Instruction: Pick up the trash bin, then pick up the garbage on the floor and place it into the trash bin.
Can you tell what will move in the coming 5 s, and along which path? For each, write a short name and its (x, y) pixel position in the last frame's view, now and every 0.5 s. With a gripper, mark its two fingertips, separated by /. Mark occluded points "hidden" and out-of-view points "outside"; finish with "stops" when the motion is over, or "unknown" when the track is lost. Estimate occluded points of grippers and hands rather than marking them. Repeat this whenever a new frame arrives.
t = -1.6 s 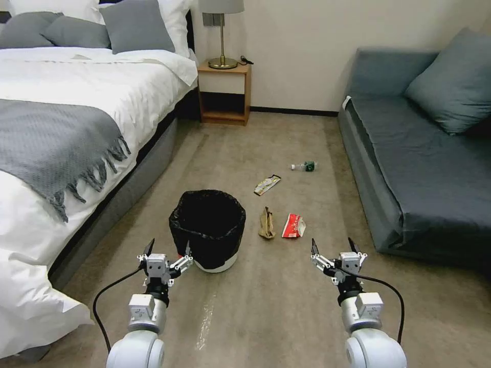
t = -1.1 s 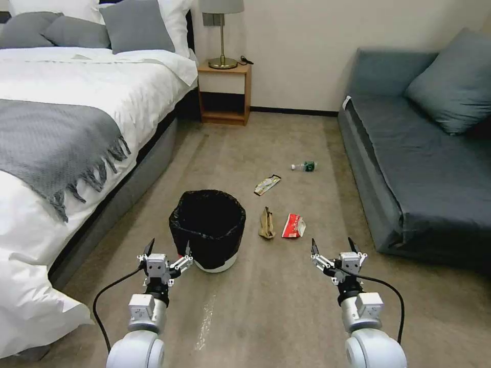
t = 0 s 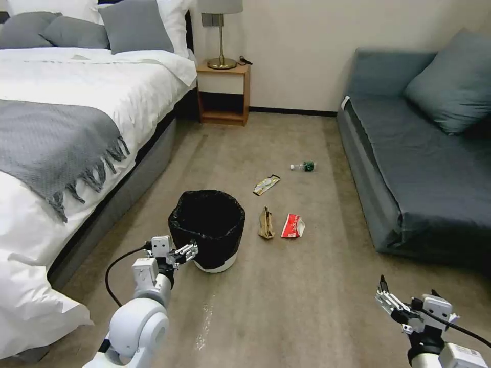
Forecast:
robot's left gripper: (161, 241)/(194, 239) (152, 236)/(185, 233) (134, 216)/(168, 212) (132, 185)/(165, 181) (146, 189)/(176, 185) (159, 210)/(186, 205) (163, 224)/(189, 218) (165, 224)/(190, 218) (168, 226)/(191, 219) (172, 227)/(185, 223) (176, 226)/(177, 226)
robot's right gripper: (433, 294)/(383, 280) (429, 294)/(380, 281) (428, 294)/(379, 281) (426, 295)/(377, 283) (420, 298)/(373, 286) (420, 299)/(373, 287) (423, 302)/(375, 289) (421, 303)/(374, 291) stops

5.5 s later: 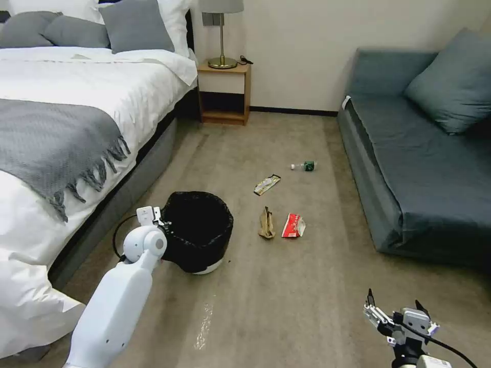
trash bin with black liner: (196, 232) (175, 232) (162, 231) (150, 248) (141, 245) (136, 241) (138, 241) (141, 241) (146, 240) (150, 240) (151, 241)
brown paper bag: (266, 225) (266, 225) (266, 225) (266, 225) (266, 225) (266, 225) (266, 225) (267, 229) (268, 238) (269, 248) (270, 265)
red and white wrapper: (293, 227) (293, 227) (293, 227) (293, 227) (293, 227) (293, 227) (293, 227) (294, 231) (296, 241) (298, 251) (301, 267)
robot's left gripper: (161, 225)/(163, 225) (141, 221)/(143, 221) (129, 218)/(130, 218) (109, 236)/(111, 235) (98, 235)/(100, 234) (98, 228)/(100, 228) (101, 228)/(103, 228) (103, 228)/(105, 228) (109, 228)/(111, 228) (114, 228)/(116, 228) (115, 228)/(117, 228)
robot's right gripper: (416, 306)/(369, 294) (409, 306)/(363, 295) (401, 303)/(357, 293) (393, 294)/(354, 280) (381, 281)/(344, 268) (379, 278)/(343, 265) (379, 281)/(343, 268) (379, 282)/(343, 269) (382, 284)/(345, 271) stops

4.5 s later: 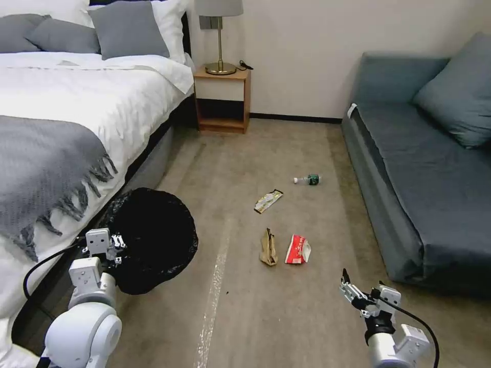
trash bin with black liner: (150, 240) (151, 241) (152, 241) (150, 240) (148, 238) (145, 236) (142, 235) (139, 233) (147, 231) (153, 231) (157, 232)
brown paper bag: (269, 248) (270, 265) (271, 283) (272, 297) (274, 308) (275, 320) (277, 331) (278, 343) stops
red and white wrapper: (298, 251) (301, 267) (304, 283) (307, 297) (309, 308) (312, 320) (315, 331) (317, 343) stops
robot's left gripper: (114, 228)/(116, 228) (115, 228)/(117, 228) (117, 229)/(119, 229) (116, 228)/(118, 228) (120, 226)/(122, 226) (123, 227)/(125, 227) (117, 226)/(119, 226) (106, 223)/(109, 223) (118, 219)/(120, 219) (120, 218)/(122, 218) (125, 219)/(127, 219)
robot's right gripper: (381, 285)/(345, 273) (380, 286)/(344, 274) (380, 288)/(344, 275) (381, 289)/(344, 276) (380, 288)/(343, 276) (376, 287)/(340, 276) (368, 279)/(333, 271) (337, 272)/(308, 270) (316, 303)/(288, 307) (298, 322)/(271, 329) (297, 325)/(271, 333)

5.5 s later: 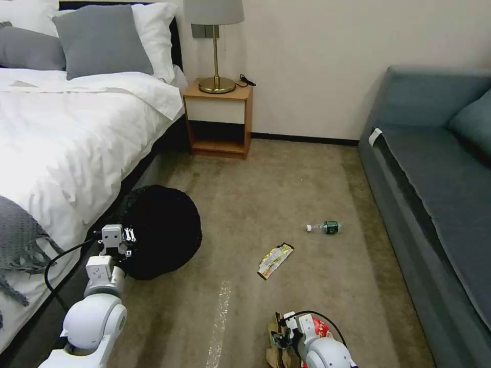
trash bin with black liner: (156, 232) (157, 232) (160, 232) (165, 232) (172, 234) (179, 233) (186, 230) (189, 232) (189, 235) (190, 237) (193, 241)
brown paper bag: (278, 345) (284, 343) (286, 327) (274, 282) (242, 236) (205, 214) (193, 231) (192, 242) (192, 252) (194, 255) (196, 258)
robot's left gripper: (126, 219)/(128, 219) (125, 219)/(127, 219) (130, 219)/(132, 219) (135, 219)/(137, 220) (146, 220)/(148, 220) (151, 218)/(153, 218) (164, 217)/(165, 217) (166, 219)/(168, 219) (166, 222)/(167, 222) (167, 223)/(168, 223) (168, 227)/(170, 227)
robot's right gripper: (289, 329)/(274, 334) (284, 329)/(282, 330) (286, 320)/(286, 320) (275, 254)/(274, 254) (241, 213)/(241, 213) (201, 196)/(201, 196) (188, 220)/(188, 220) (203, 228)/(194, 230) (228, 226)/(204, 231) (277, 256)/(252, 262) (315, 296)/(288, 304)

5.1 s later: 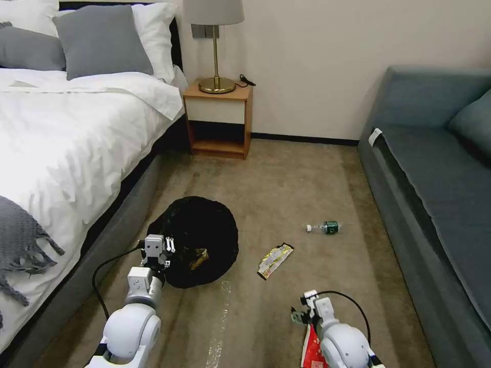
trash bin with black liner: (194, 241) (189, 241) (189, 243) (192, 247) (192, 247) (192, 247) (192, 247) (193, 246) (199, 248) (209, 248) (212, 249)
brown paper bag: (196, 259) (192, 259) (192, 260) (194, 265) (195, 264) (195, 263) (195, 264) (196, 263) (201, 265) (210, 265) (213, 266)
red and white wrapper: (318, 345) (318, 345) (317, 345) (317, 343) (317, 342) (320, 341) (321, 343) (319, 334) (302, 295) (259, 245) (230, 237)
robot's left gripper: (168, 228)/(170, 228) (163, 227)/(165, 227) (166, 229)/(168, 229) (169, 232)/(170, 232) (169, 232)/(171, 233) (168, 232)/(170, 232) (168, 231)/(170, 232) (169, 232)/(171, 232) (176, 232)/(178, 232) (186, 233)/(187, 233) (189, 234)/(191, 234)
robot's right gripper: (322, 302)/(294, 310) (339, 324)/(310, 332) (342, 338)/(313, 344) (341, 340)/(315, 345) (341, 337)/(316, 342) (335, 325)/(323, 327) (325, 329)/(324, 329) (323, 318)/(323, 319) (303, 273)/(303, 273) (263, 228)/(263, 228) (235, 223)/(235, 223)

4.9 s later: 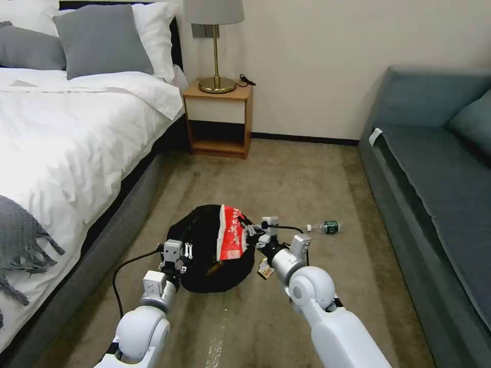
trash bin with black liner: (212, 248) (213, 251) (205, 248) (187, 240) (176, 240) (173, 241) (169, 243) stops
brown paper bag: (213, 265) (214, 267) (207, 266) (191, 257) (181, 256) (179, 258) stops
red and white wrapper: (232, 233) (221, 253) (209, 253) (189, 241) (178, 241) (174, 242) (170, 244) stops
robot's left gripper: (189, 233)/(190, 234) (190, 235)/(191, 235) (183, 234)/(185, 234) (157, 225)/(159, 225) (150, 226)/(151, 226) (148, 228)/(149, 228) (140, 230)/(142, 230) (141, 232)/(143, 232) (145, 234)/(147, 234) stops
robot's right gripper: (239, 220)/(239, 220) (227, 242)/(226, 242) (232, 243)/(218, 245) (258, 245)/(233, 248) (279, 255)/(254, 259) (280, 255)/(256, 258) (276, 263)/(253, 265) (285, 262)/(262, 262) (279, 267)/(257, 265) (278, 271)/(256, 269) (278, 273)/(256, 273)

